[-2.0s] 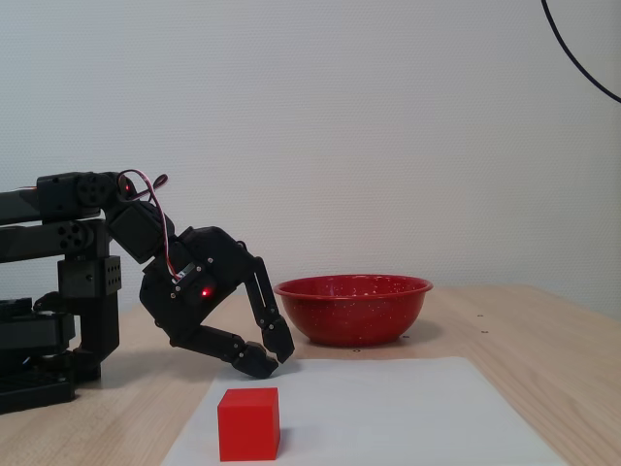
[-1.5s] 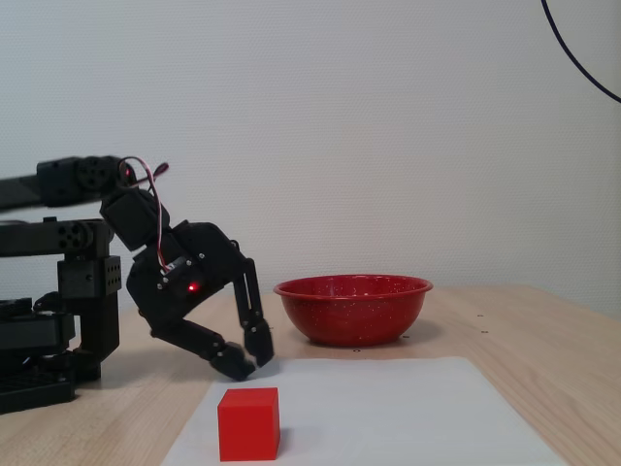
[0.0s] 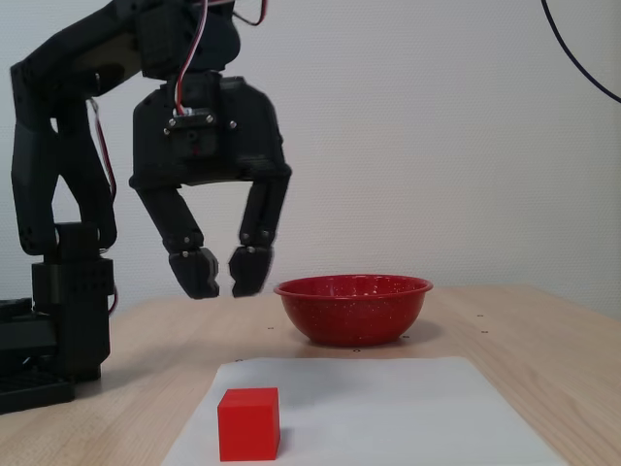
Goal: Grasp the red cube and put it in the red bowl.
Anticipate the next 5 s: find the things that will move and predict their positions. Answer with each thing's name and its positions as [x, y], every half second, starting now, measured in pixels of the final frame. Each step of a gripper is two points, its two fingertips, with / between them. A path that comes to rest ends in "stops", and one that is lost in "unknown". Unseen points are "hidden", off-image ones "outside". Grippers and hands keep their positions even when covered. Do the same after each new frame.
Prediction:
red cube: [248, 424] [248, 424] [248, 424] [248, 424] [248, 424] [248, 424] [248, 424] [255, 423] [303, 342] [357, 267] [356, 220]
black robot gripper: [208, 296]/[243, 295] [149, 327]/[293, 319] [160, 372]/[315, 370] [161, 411]/[317, 414] [166, 423]/[319, 428] [179, 439]/[327, 442] [195, 445]/[319, 449] [214, 446]/[299, 450] [266, 364]/[342, 361] [326, 292]/[391, 277] [334, 243]/[382, 224]

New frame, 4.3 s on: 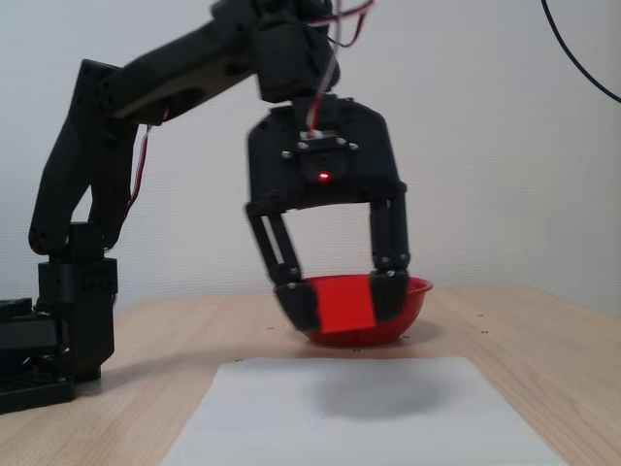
red cube: [344, 304] [376, 211] [326, 234] [336, 243] hidden hidden hidden hidden hidden hidden hidden
black robot gripper: [309, 328]/[382, 318] [352, 237]/[405, 215] [308, 253]/[347, 239] [321, 263]/[355, 245] [315, 270]/[355, 244] [323, 254]/[348, 240] [327, 242]/[340, 236] [313, 255]/[325, 246] [299, 315]/[311, 304] [285, 374]/[298, 359] [281, 369]/[294, 354]

